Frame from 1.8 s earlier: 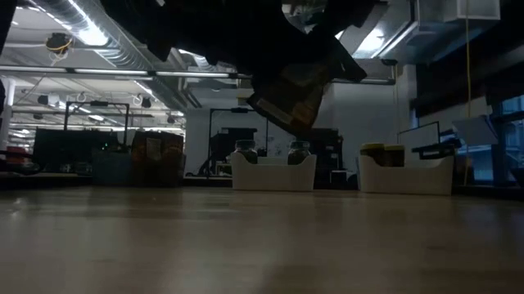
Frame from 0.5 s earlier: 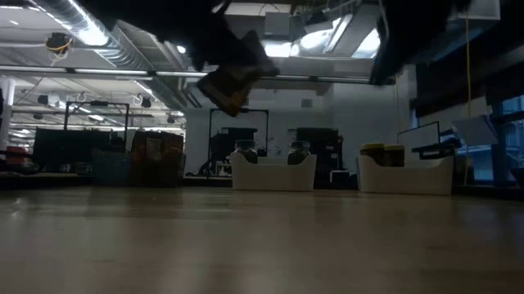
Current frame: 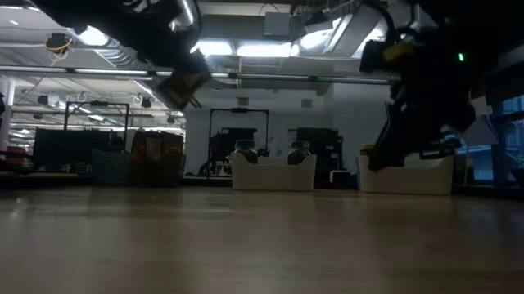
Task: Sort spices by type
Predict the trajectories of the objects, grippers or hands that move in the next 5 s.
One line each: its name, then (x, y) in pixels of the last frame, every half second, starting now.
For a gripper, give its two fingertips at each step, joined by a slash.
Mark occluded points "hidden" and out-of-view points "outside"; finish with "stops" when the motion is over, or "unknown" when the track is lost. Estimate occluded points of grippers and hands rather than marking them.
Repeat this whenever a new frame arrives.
orange-brown spice pouch: (184, 81) (156, 95) (148, 121) (139, 147) (136, 161) (134, 166) stops
robot's left gripper: (206, 65)/(206, 65) (169, 83)/(169, 83) (154, 102)/(154, 102) (145, 125)/(145, 125) (146, 144)/(146, 144) (144, 146)/(148, 147) (154, 110)/(163, 112) (190, 59)/(194, 56) (216, 63)/(217, 58) (232, 55)/(230, 47) (231, 39)/(228, 29)
robot's right gripper: (370, 168)/(372, 160) (351, 189)/(355, 183) (354, 194)/(357, 187) (349, 189)/(352, 183) (349, 190)/(352, 184) (349, 190)/(352, 184) (349, 190)/(352, 184) (350, 191)/(352, 185) (401, 108)/(389, 117) outside outside

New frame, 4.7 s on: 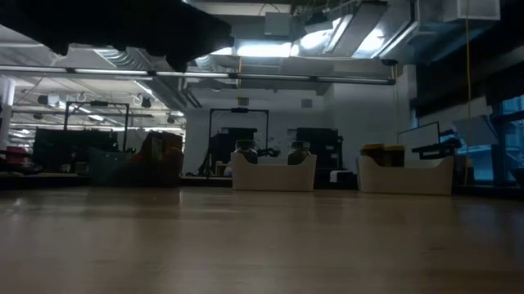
brown spice jar with yellow lid: hidden hidden hidden hidden hidden hidden (484, 103) (440, 107) (414, 126) (405, 145) (402, 158)
robot's right gripper: outside outside outside outside outside outside (512, 85)/(520, 89) (437, 93)/(449, 91) (408, 113)/(421, 110) (398, 140)/(411, 136) (395, 153)/(408, 148)

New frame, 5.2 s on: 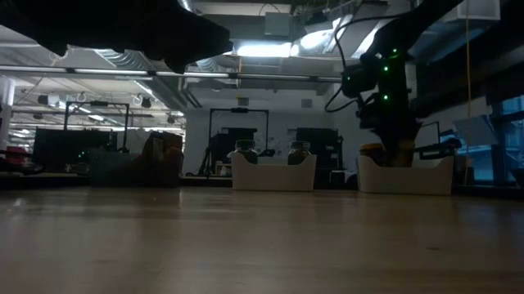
robot's right gripper: (392, 157)/(405, 153) (388, 159)/(401, 154) (390, 158)/(405, 150) (389, 114)/(403, 111) (423, 78)/(429, 84) outside outside outside outside outside outside

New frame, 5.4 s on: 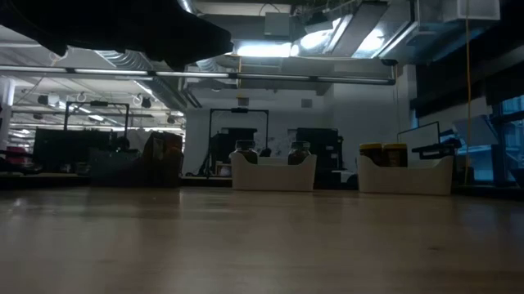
glass jar of dark green spice: hidden hidden (388, 116) (327, 109) (309, 103) (291, 93) (281, 100) (275, 113) (271, 131) (268, 157) (268, 163)
robot's left gripper: (233, 45)/(231, 38) (233, 46)/(231, 38) (240, 74)/(240, 73) (275, 114)/(275, 114) (279, 126)/(279, 126) (275, 134)/(275, 134) (229, 128)/(229, 128) stops
robot's right gripper: outside outside (404, 113)/(390, 112) (335, 107)/(331, 108) (306, 98)/(306, 101) (280, 85)/(283, 88) (273, 98)/(279, 95) (267, 102)/(276, 101) (265, 134)/(273, 132) (262, 153)/(270, 151) (262, 159)/(271, 157)

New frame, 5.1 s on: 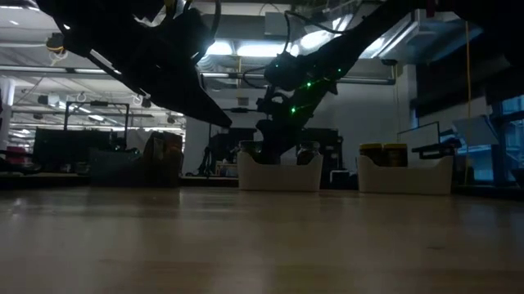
robot's left gripper: (232, 125)/(232, 125) (232, 125)/(232, 125) (234, 121)/(234, 121) (238, 87)/(238, 87) (200, 48)/(200, 48) (167, 66)/(166, 65) (155, 83)/(155, 83) (158, 91)/(158, 91) (144, 100)/(144, 100) (140, 78)/(140, 78) (140, 78)/(140, 78)
robot's right gripper: (262, 159)/(271, 157) (261, 154)/(272, 152) (275, 97)/(283, 100) (305, 38)/(306, 47) (347, 58)/(346, 61) (381, 78)/(380, 78) (406, 85)/(406, 85) (416, 99)/(415, 99) (419, 90)/(419, 90) stops

